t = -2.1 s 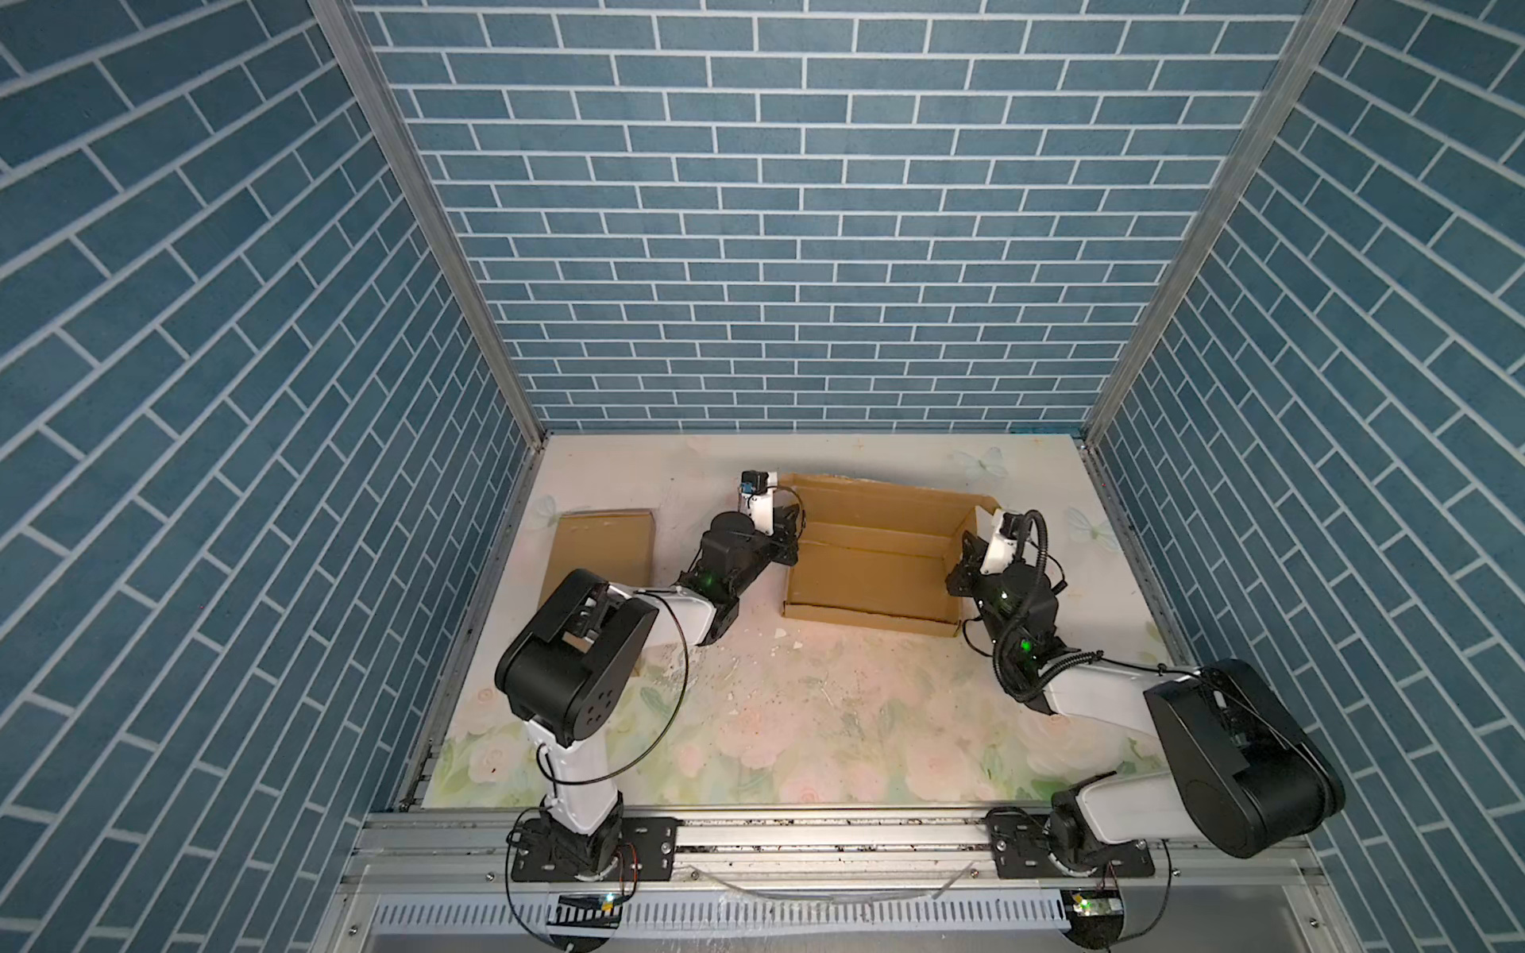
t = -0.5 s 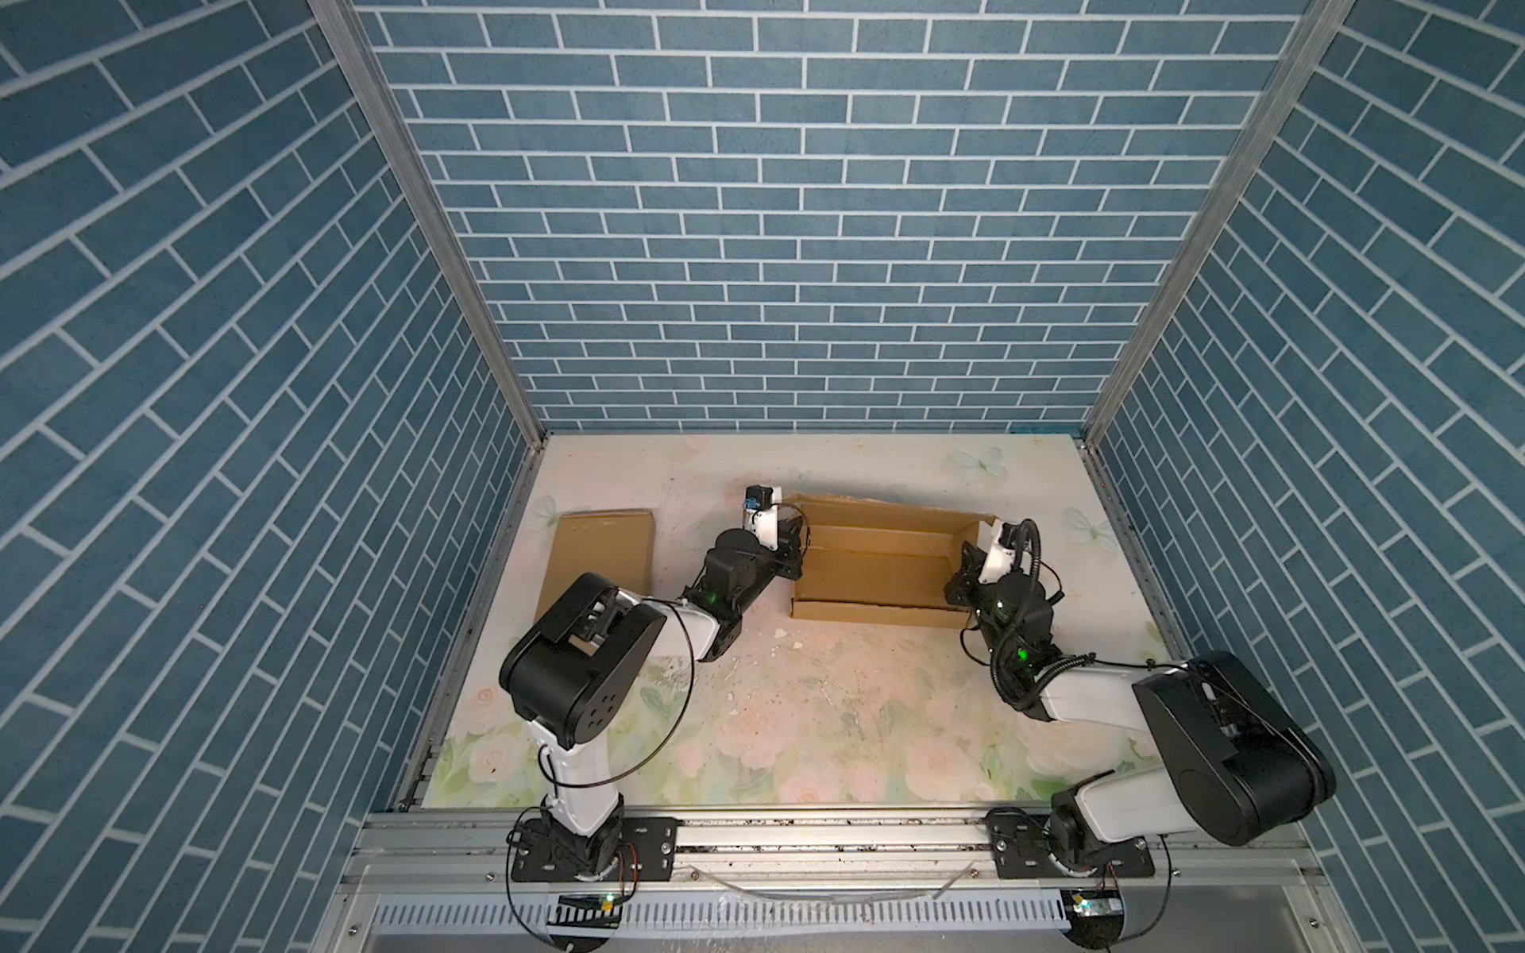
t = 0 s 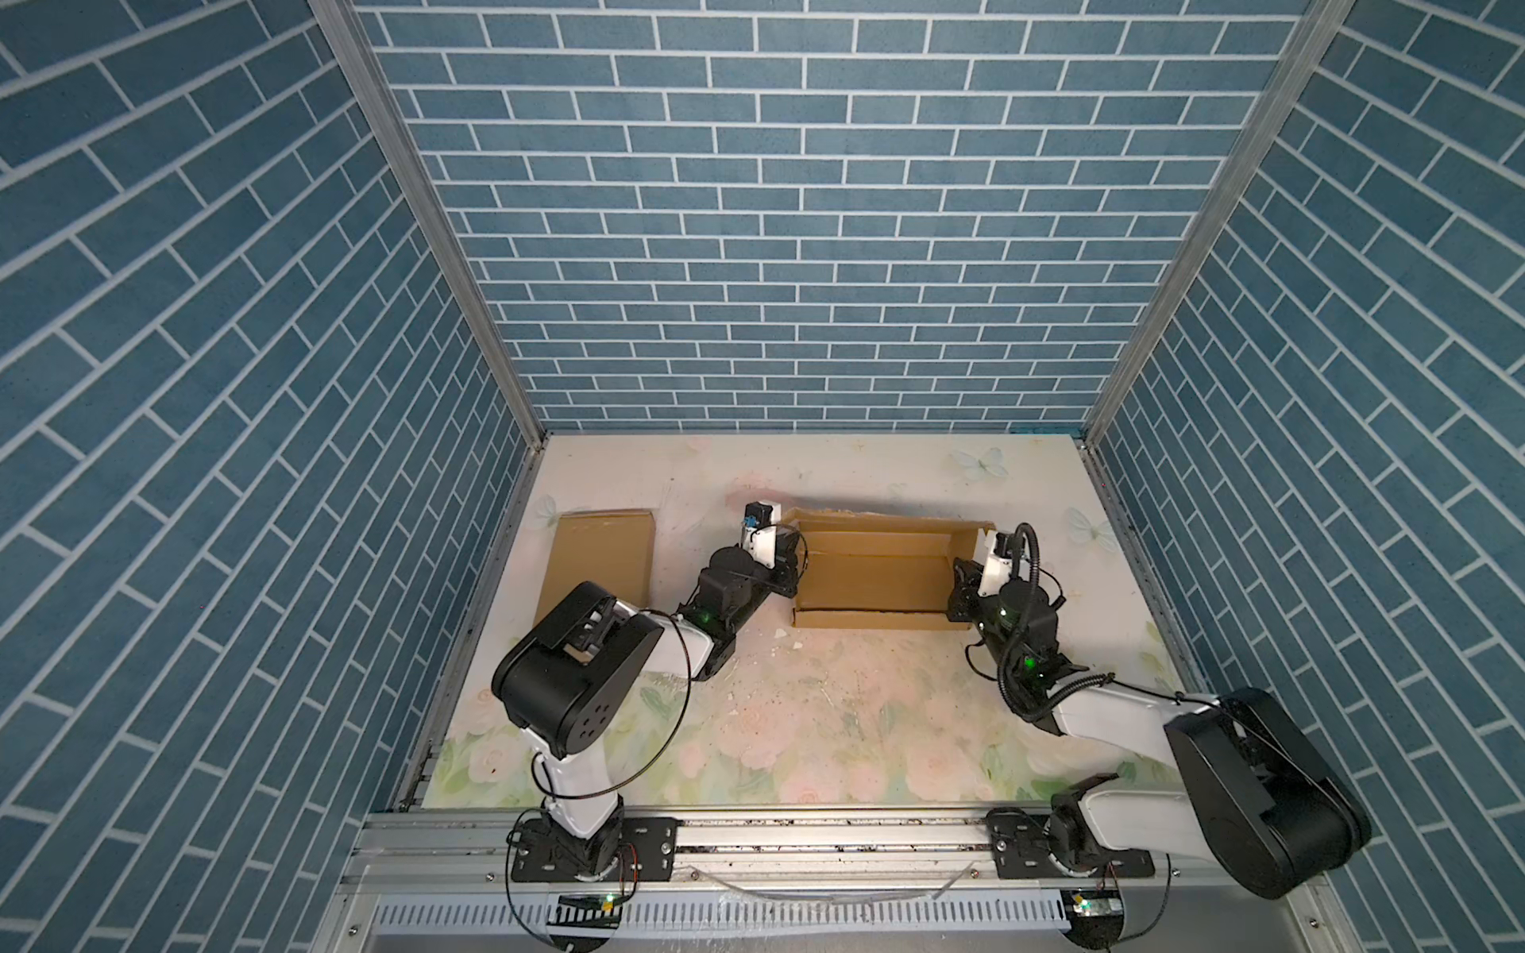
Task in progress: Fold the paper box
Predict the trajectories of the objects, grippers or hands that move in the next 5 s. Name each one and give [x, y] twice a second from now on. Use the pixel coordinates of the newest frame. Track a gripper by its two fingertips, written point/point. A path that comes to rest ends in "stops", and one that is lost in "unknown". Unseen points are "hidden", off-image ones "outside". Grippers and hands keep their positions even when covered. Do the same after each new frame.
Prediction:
robot's left gripper: [798, 537]/[798, 537] [796, 541]/[797, 541] [797, 540]/[797, 541] [797, 540]/[797, 541] [797, 539]/[797, 539] [796, 540]/[797, 540] [784, 570]/[789, 572] [752, 551]/[760, 553] [682, 523]/[742, 528] [661, 504]/[722, 513] [709, 509]/[753, 522]
robot's right gripper: [955, 561]/[964, 562] [962, 596]/[989, 594] [959, 579]/[985, 567] [928, 525]/[950, 504] [902, 532]/[915, 514] [897, 535]/[901, 529] [890, 548]/[891, 546] [883, 571]/[883, 570] [873, 589]/[873, 588] [867, 599]/[867, 598] [852, 601]/[852, 599]

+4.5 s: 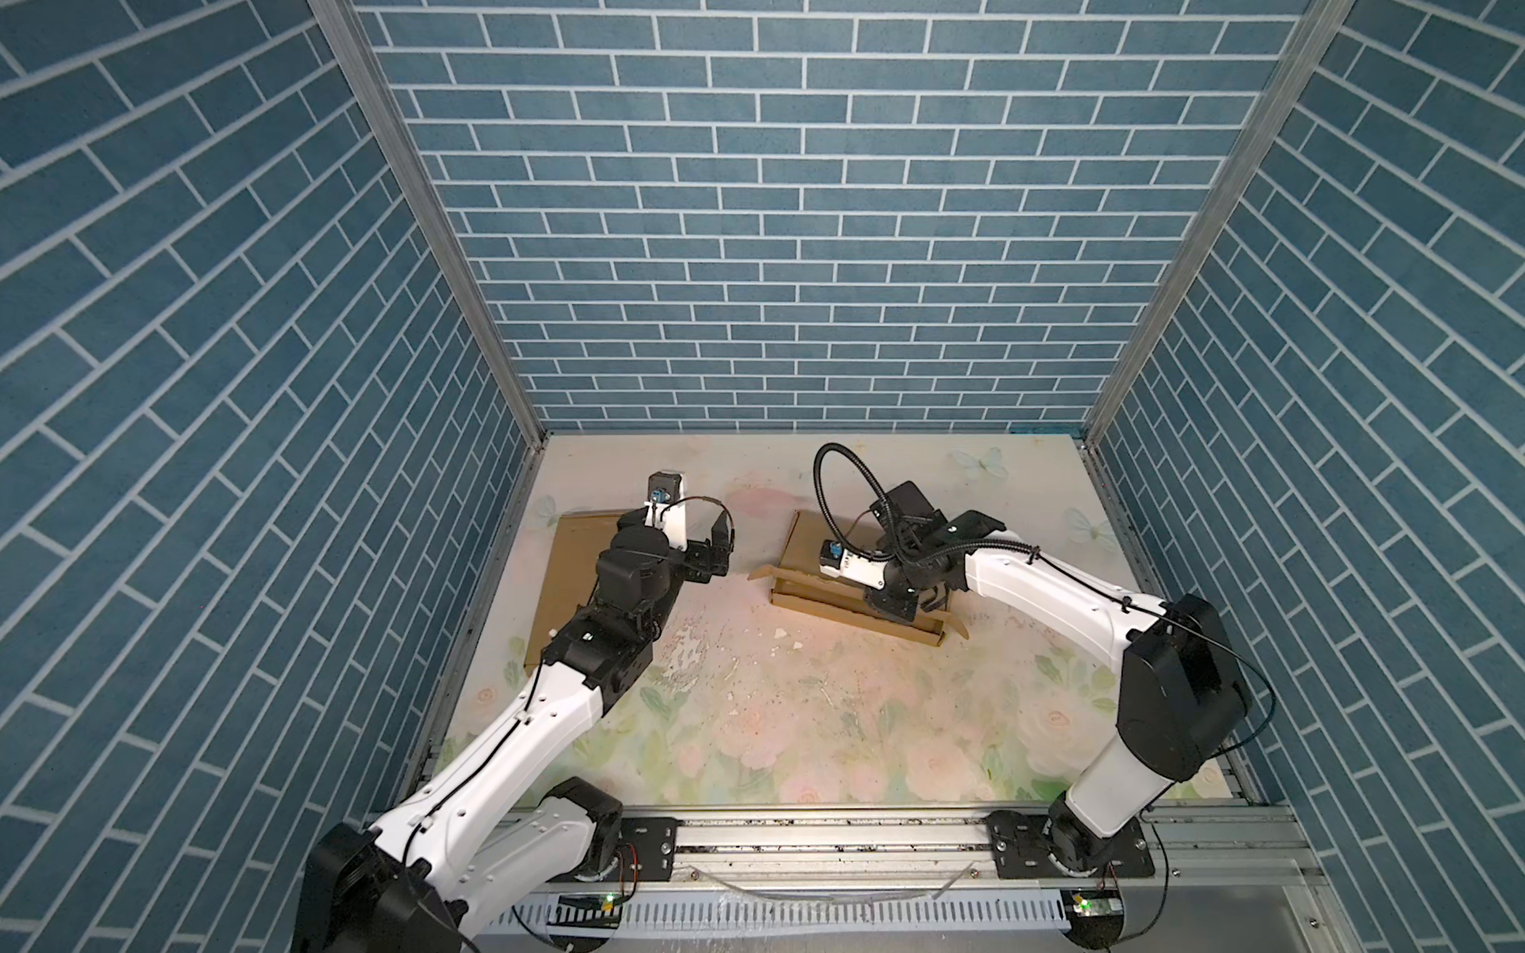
brown cardboard box: [865, 579] [858, 575] [851, 571] [847, 572] [844, 574] [843, 574] [840, 572] [840, 569] [837, 564] stops
robot's left gripper: [661, 504]/[722, 513] [709, 509]/[752, 522] [763, 542]/[789, 550] [784, 579]/[799, 581] [774, 556]/[798, 560] [745, 553]/[780, 552] [758, 555]/[772, 552] [760, 553]/[766, 551] [759, 553]/[767, 549] [736, 550]/[755, 540] [756, 530]/[791, 556]
robot's right gripper: [867, 599]/[867, 599] [852, 601]/[852, 599] [853, 623]/[856, 598] [851, 633]/[859, 605] [899, 564]/[924, 548] [932, 560]/[973, 574] [926, 576]/[963, 596] [915, 573]/[945, 599] [891, 577]/[911, 600] [890, 567]/[899, 586] [892, 571]/[897, 593]

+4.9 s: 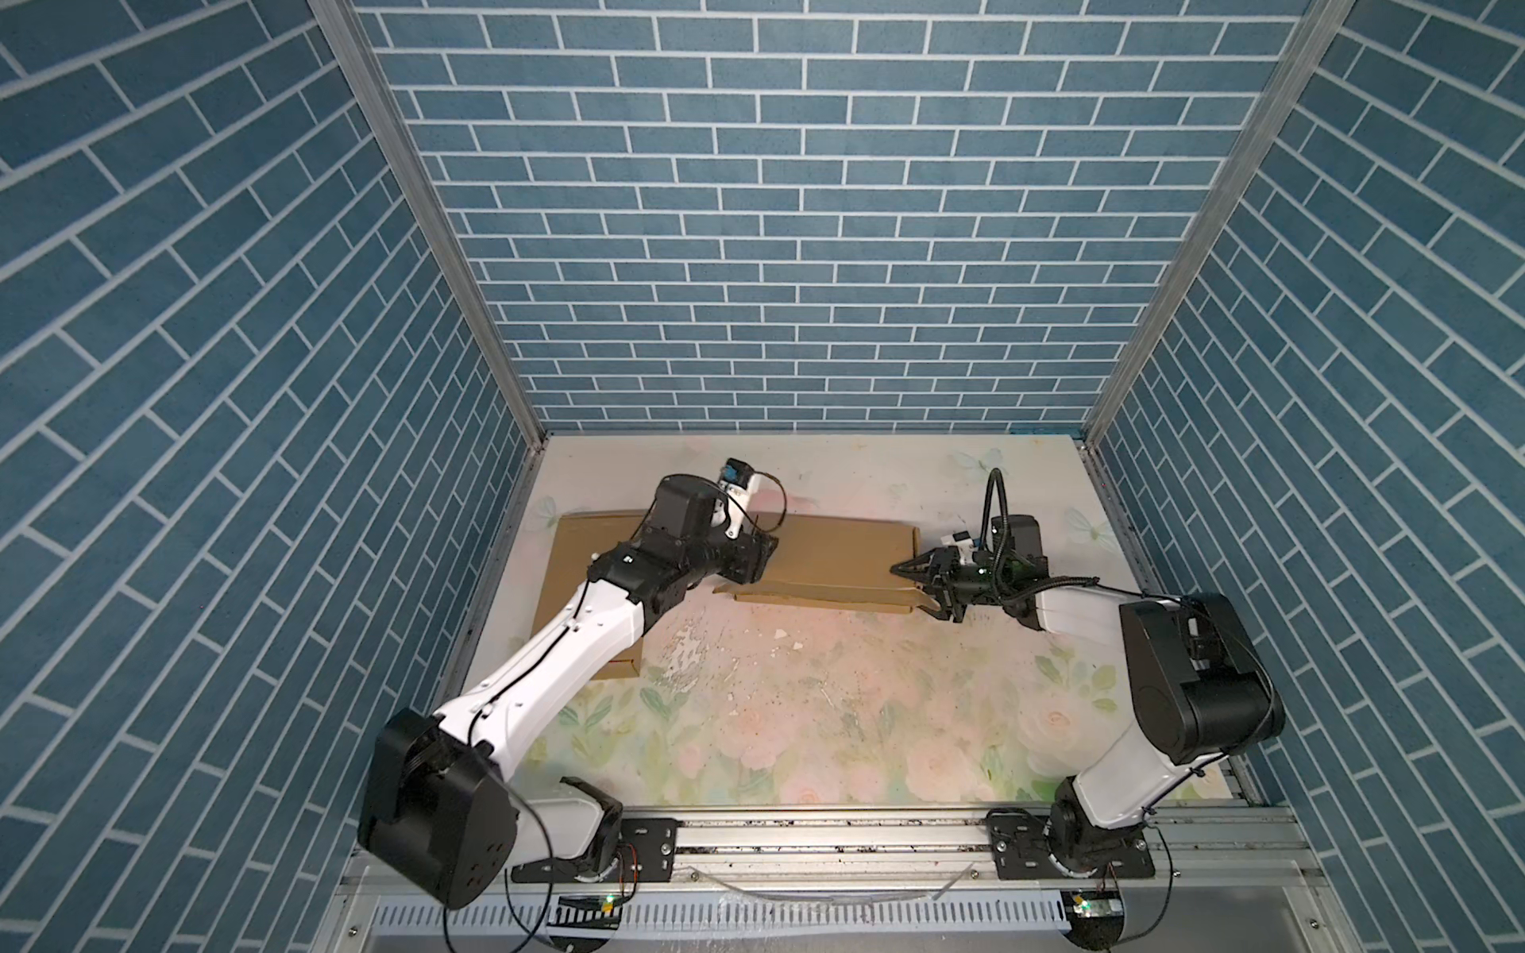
brown cardboard box: [829, 562] [827, 571] [824, 579] [822, 586] [813, 582] [814, 587] stops
robot's left gripper: [740, 526]/[774, 540] [803, 572]/[818, 625] [808, 583]/[808, 635] [807, 586]/[804, 617] [800, 585]/[798, 612] [793, 565]/[796, 595] [801, 589]/[805, 617] stops
robot's right gripper: [892, 570]/[898, 592] [892, 580]/[898, 605] [893, 587]/[899, 613] [891, 592]/[896, 619] [897, 581]/[903, 624] [955, 535]/[965, 569] [928, 567]/[954, 576] [903, 572]/[928, 573] [906, 575]/[929, 575] [930, 570]/[947, 566] [924, 568]/[930, 566]

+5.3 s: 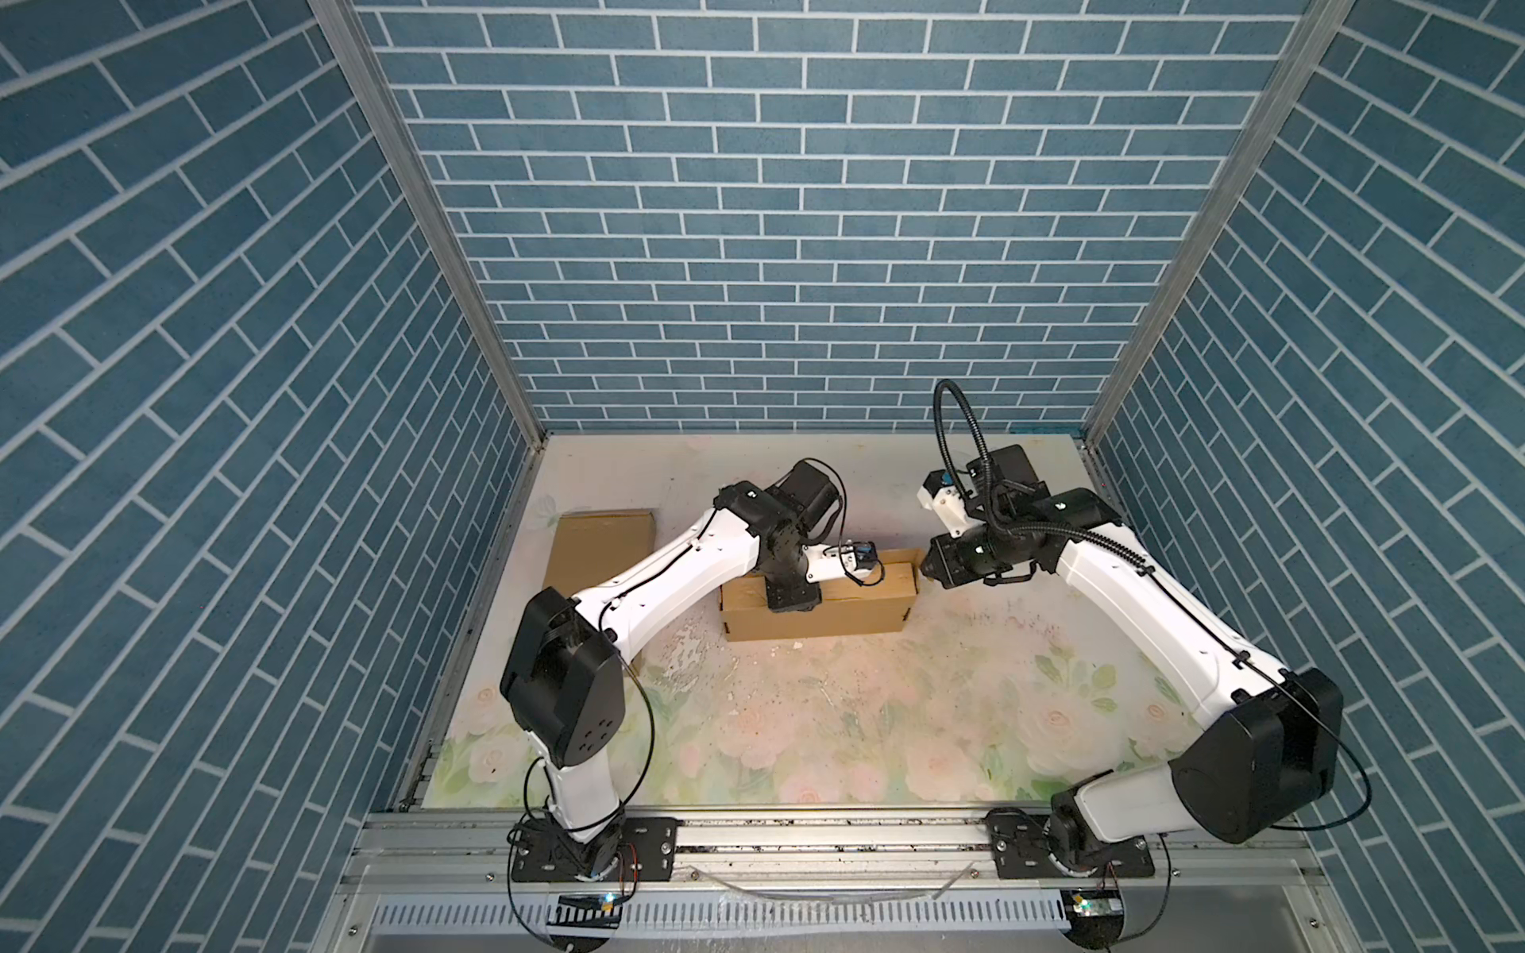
robot's left gripper: [804, 582]/[808, 608] [804, 582]/[808, 608] [804, 580]/[809, 608] [801, 568]/[809, 607] [799, 532]/[814, 579] [716, 513]/[742, 539] [709, 553]/[729, 566] [716, 561]/[719, 563] stops

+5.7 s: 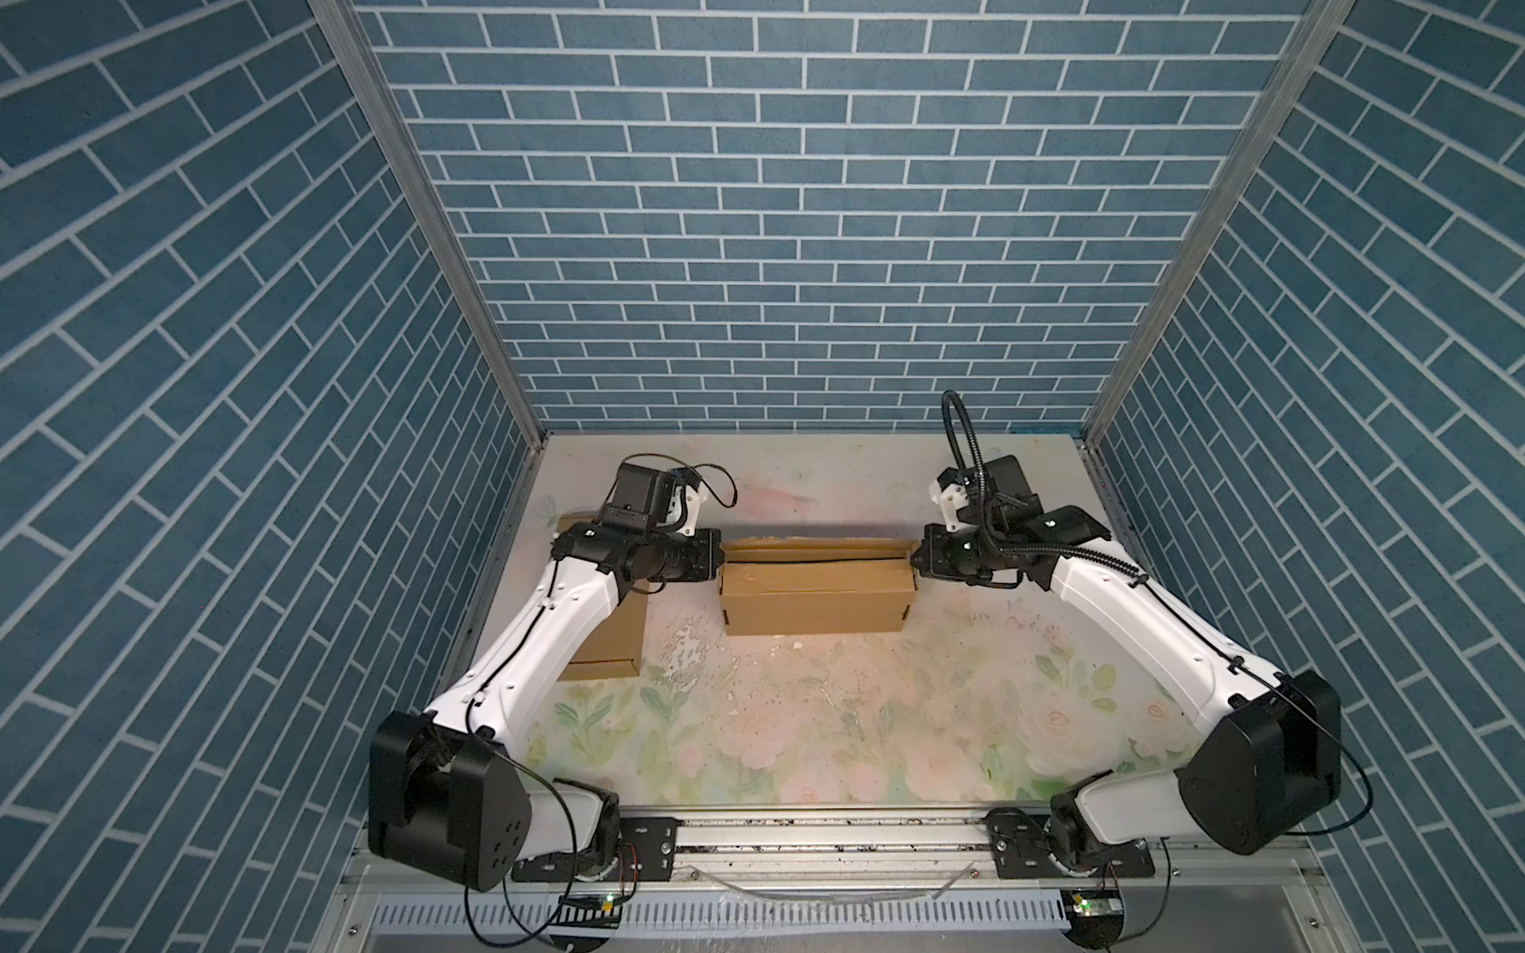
robot's right gripper: [912, 562]/[913, 562] [912, 561]/[913, 561] [910, 564]/[916, 566] [919, 546]/[957, 534] [853, 592]/[871, 531] [833, 586]/[841, 526] stops

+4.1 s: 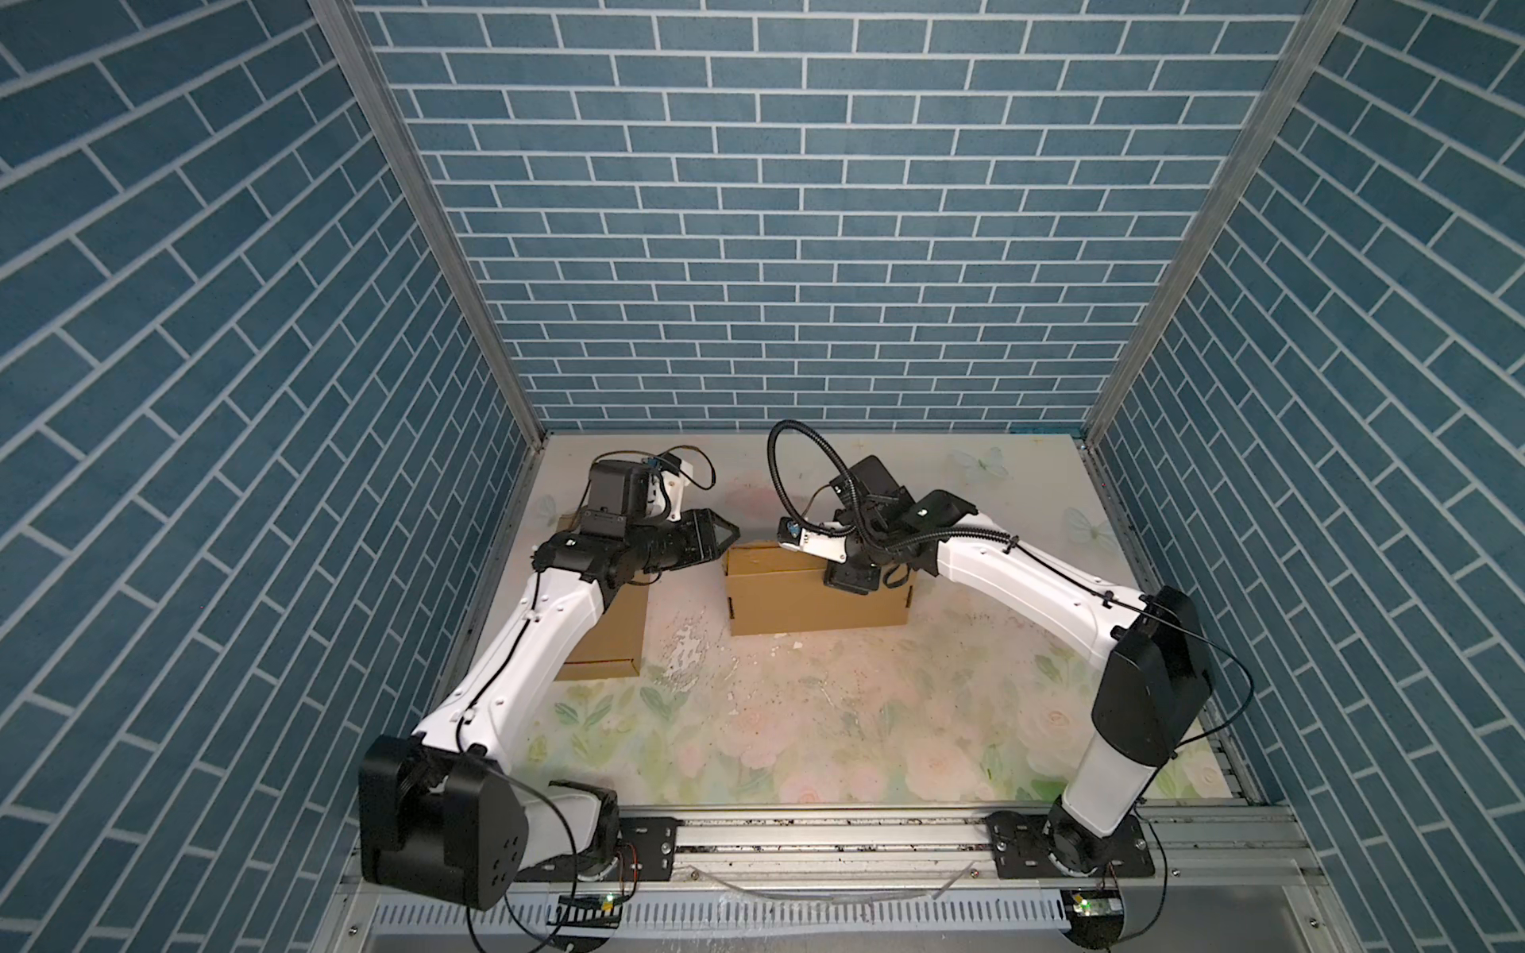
brown cardboard box: [820, 586] [820, 585] [820, 584] [820, 584] [820, 584] [820, 585] [822, 588] [823, 602] [823, 618] [820, 636] [817, 596]
robot's left gripper: [715, 538]/[738, 532] [718, 568]/[739, 561] [721, 573]/[740, 567] [722, 570]/[740, 565] [724, 568]/[739, 565] [726, 566]/[737, 564] [726, 574]/[741, 572] [715, 604]/[738, 600] [716, 636]/[744, 630] [721, 646]/[751, 640] [732, 607]/[760, 599]
robot's right gripper: [826, 580]/[832, 540] [826, 581]/[833, 541] [827, 563]/[848, 521] [915, 522]/[943, 525] [912, 554]/[927, 558] [906, 552]/[920, 556] [907, 564]/[920, 567] [902, 605]/[926, 609] [898, 631]/[927, 638] [895, 641]/[926, 651] [874, 589]/[899, 599]

